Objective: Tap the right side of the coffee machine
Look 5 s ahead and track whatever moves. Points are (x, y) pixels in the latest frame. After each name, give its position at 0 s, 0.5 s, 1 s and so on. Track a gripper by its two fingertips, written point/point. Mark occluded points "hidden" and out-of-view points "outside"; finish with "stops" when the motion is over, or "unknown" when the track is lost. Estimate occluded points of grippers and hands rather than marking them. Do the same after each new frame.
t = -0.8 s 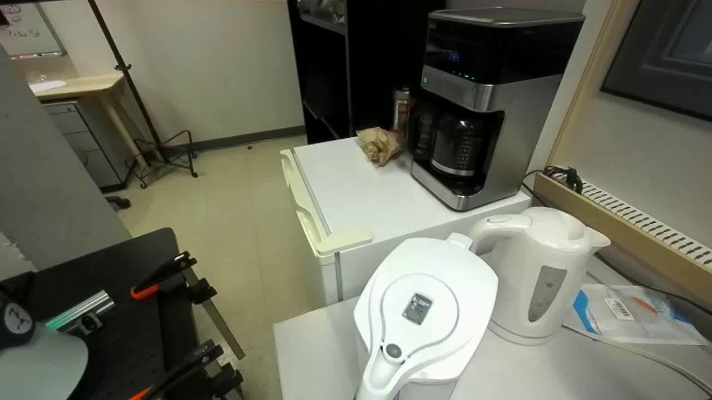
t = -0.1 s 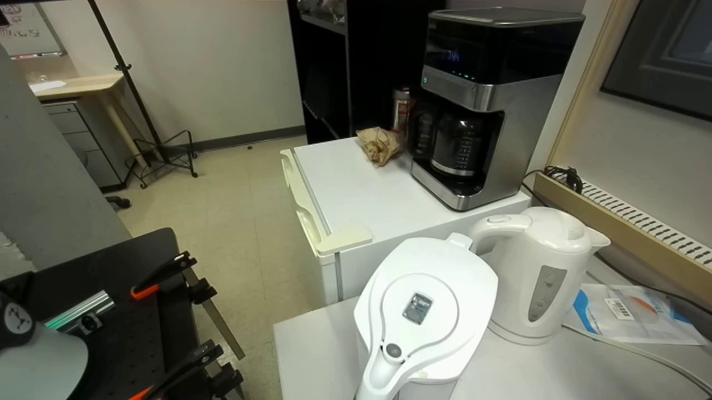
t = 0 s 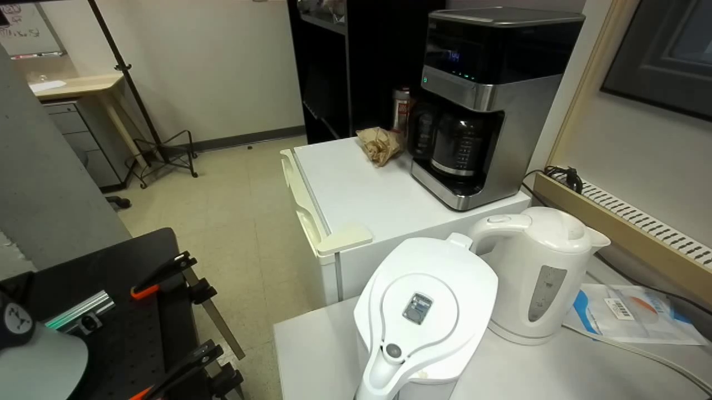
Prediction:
gripper: (260, 2)/outside (321, 31)/(292, 33) (374, 47)/(366, 51) (407, 64)/(405, 65) (431, 77)/(429, 78) (451, 84)/(449, 84) (461, 88)/(460, 89) (464, 90)/(463, 91) (465, 90)/(463, 91) (460, 87)/(459, 87) (429, 69)/(428, 70)

